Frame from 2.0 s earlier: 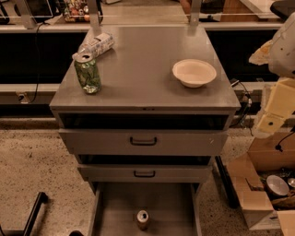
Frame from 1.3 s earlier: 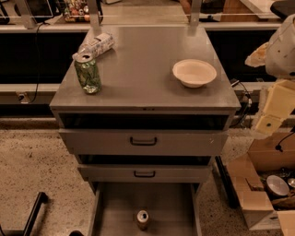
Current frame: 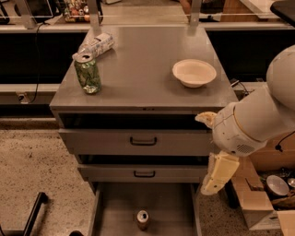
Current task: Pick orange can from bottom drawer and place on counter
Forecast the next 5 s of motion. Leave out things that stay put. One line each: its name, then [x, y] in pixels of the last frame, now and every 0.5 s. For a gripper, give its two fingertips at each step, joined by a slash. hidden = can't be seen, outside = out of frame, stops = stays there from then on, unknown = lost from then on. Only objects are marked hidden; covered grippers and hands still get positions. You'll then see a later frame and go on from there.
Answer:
robot gripper: [196, 118]/[203, 192] [182, 143]/[184, 212] [169, 163]/[167, 228] [162, 153]/[163, 214] [160, 155]/[162, 213] [164, 170]/[165, 224] [162, 185]/[165, 234] [160, 186]/[162, 234] [156, 189]/[156, 234] [152, 192]/[148, 234] [149, 193]/[144, 234]

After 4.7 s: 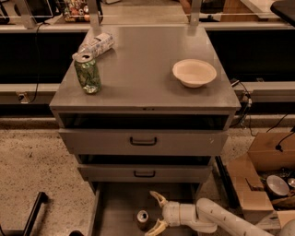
orange can: [143, 220] [143, 220] [143, 220] [143, 220] [143, 220] [143, 220] [143, 220] [142, 221] [141, 220] [145, 213] [157, 206]
robot gripper: [150, 192]/[146, 234] [149, 193]/[144, 234] [147, 194]/[142, 234] [146, 195]/[139, 234] [146, 197]/[138, 234] [145, 201]/[137, 233] [143, 205]/[137, 231] [141, 209]/[136, 229] [137, 211]/[134, 225] [142, 203]/[139, 219] [153, 194]/[150, 211]

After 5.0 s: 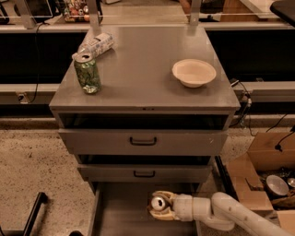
orange can: [157, 206] [164, 199] [171, 185] [177, 162] [168, 156] [152, 158] [137, 151] [127, 132] [132, 104] [141, 83] [144, 80]
robot gripper: [153, 194]/[150, 211] [160, 186]/[158, 207] [164, 172]/[165, 195] [168, 151]/[173, 173] [157, 145]/[166, 168] [138, 148]/[152, 171] [121, 142]/[136, 164] [108, 123]/[123, 144] [115, 92]/[125, 112] [125, 69]/[132, 88] [130, 65]/[134, 82]

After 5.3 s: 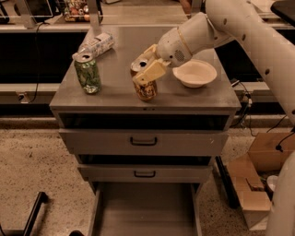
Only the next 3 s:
robot gripper: [132, 65]/[134, 80] [133, 63]/[133, 78] [132, 63]/[131, 77] [132, 64]/[131, 80] [136, 58]/[134, 86] [138, 48]/[136, 89] [128, 37]/[131, 84]

